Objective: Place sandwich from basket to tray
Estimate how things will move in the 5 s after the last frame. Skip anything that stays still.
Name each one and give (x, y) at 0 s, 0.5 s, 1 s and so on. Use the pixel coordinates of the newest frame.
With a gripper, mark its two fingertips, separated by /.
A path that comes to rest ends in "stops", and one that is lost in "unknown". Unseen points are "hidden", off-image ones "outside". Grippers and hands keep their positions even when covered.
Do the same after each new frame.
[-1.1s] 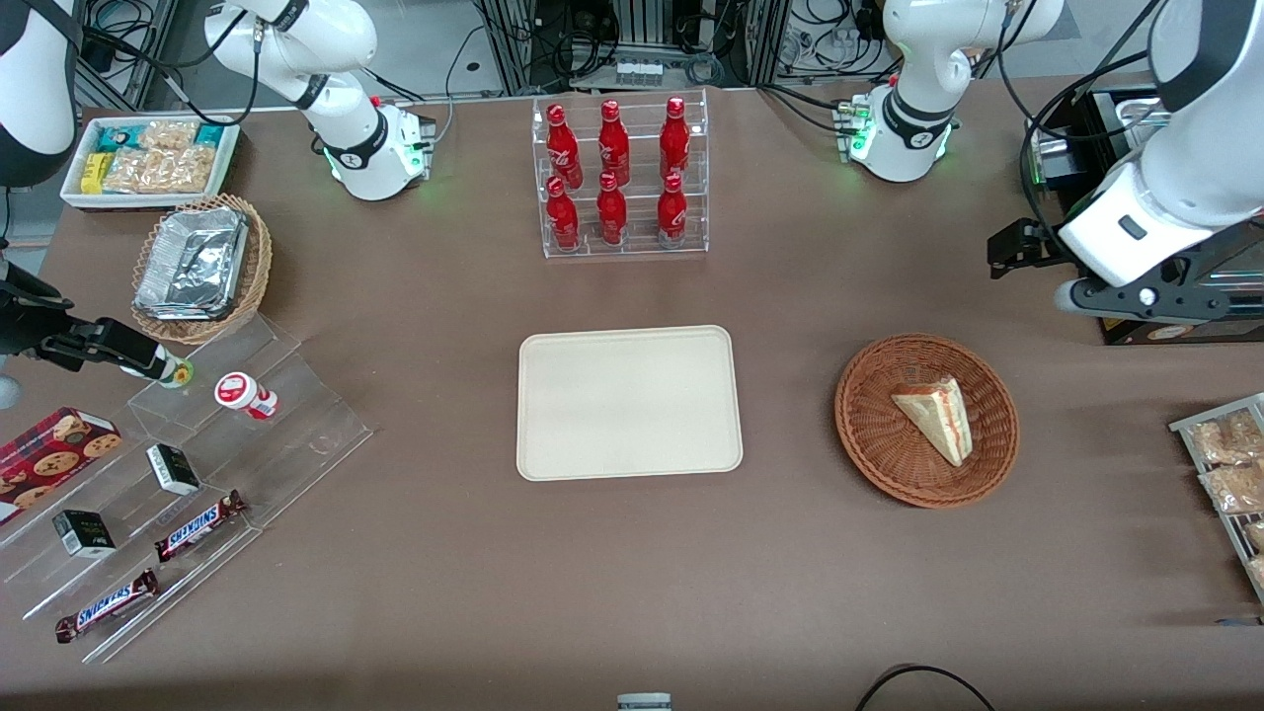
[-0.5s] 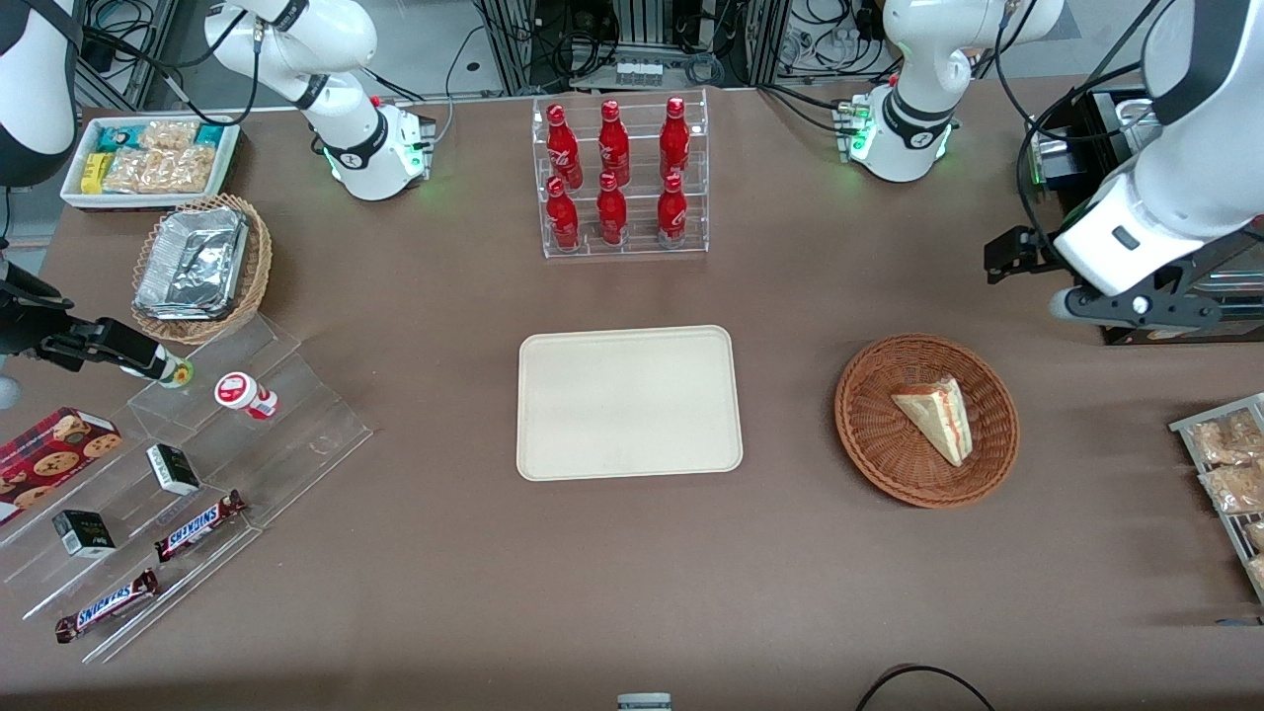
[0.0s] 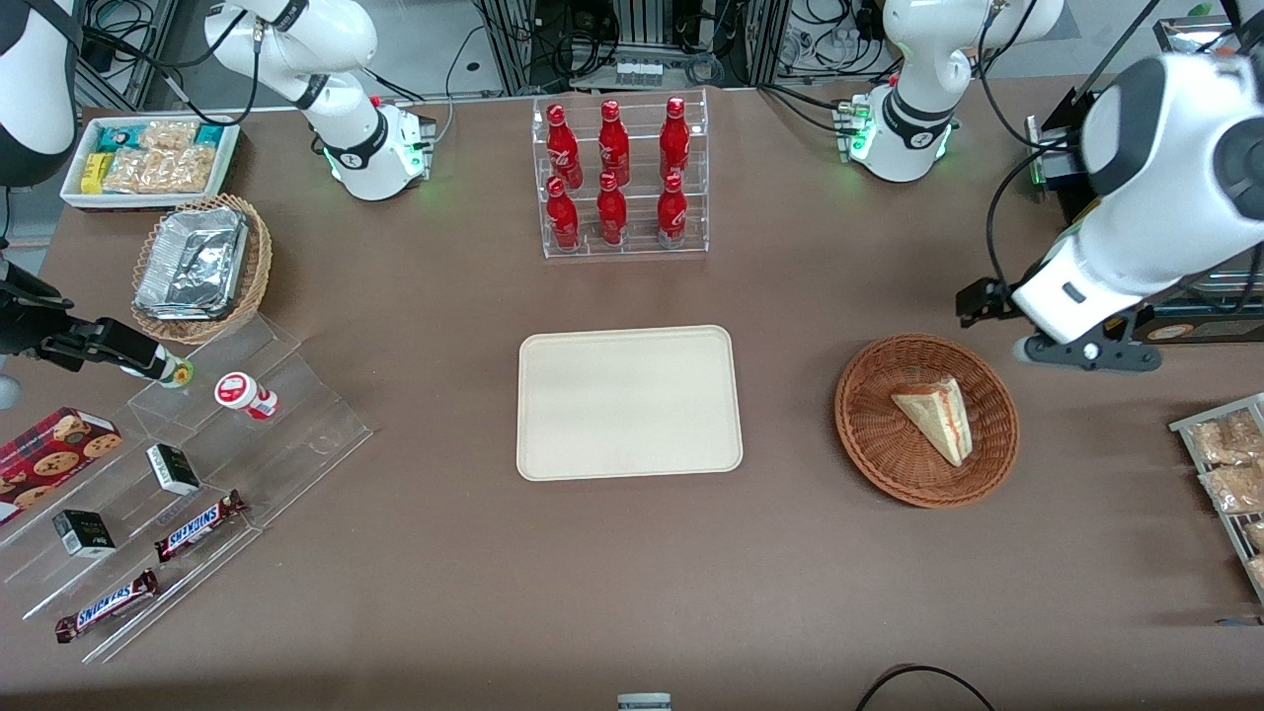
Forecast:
triangular sandwich: (938, 417) (938, 417) (938, 417) (938, 417) (938, 417) (938, 417) (938, 417) (912, 415) (843, 407) (774, 399) (702, 393)
gripper: (965, 323)/(1037, 330) (944, 362)/(1009, 366) (935, 380)/(995, 382) (933, 400)/(983, 379) (931, 413)/(969, 379) (923, 417)/(960, 383) (930, 419)/(957, 392) (938, 412)/(948, 401) (910, 403)/(918, 399) (790, 382)/(800, 380) (695, 374)/(704, 372)

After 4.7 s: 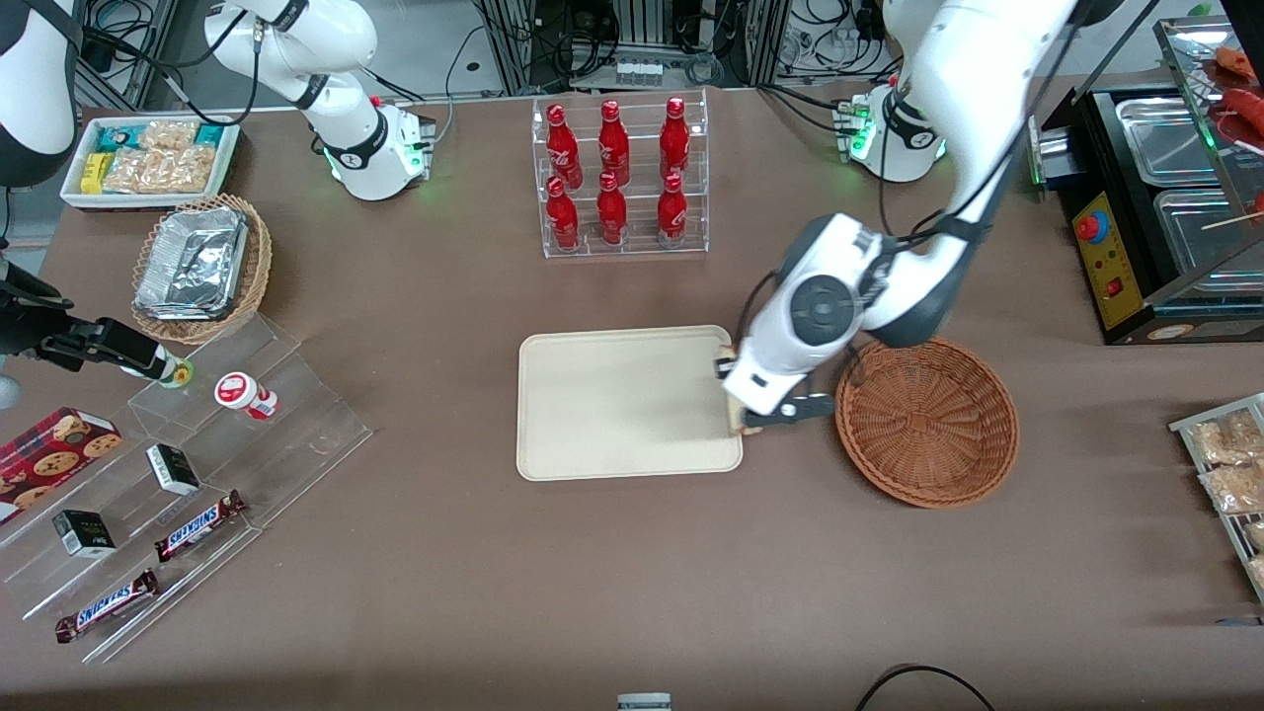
triangular sandwich: (743, 395) (669, 392) (635, 393) stops
gripper: (745, 375)/(754, 373) (662, 370)/(671, 368) (631, 375)/(639, 373) (630, 383)/(646, 379) (608, 390)/(658, 378) (604, 381)/(660, 368) (639, 387)/(697, 373) (722, 407)/(784, 393) (799, 389)/(866, 382) (894, 350)/(965, 350) (952, 306)/(1026, 309)

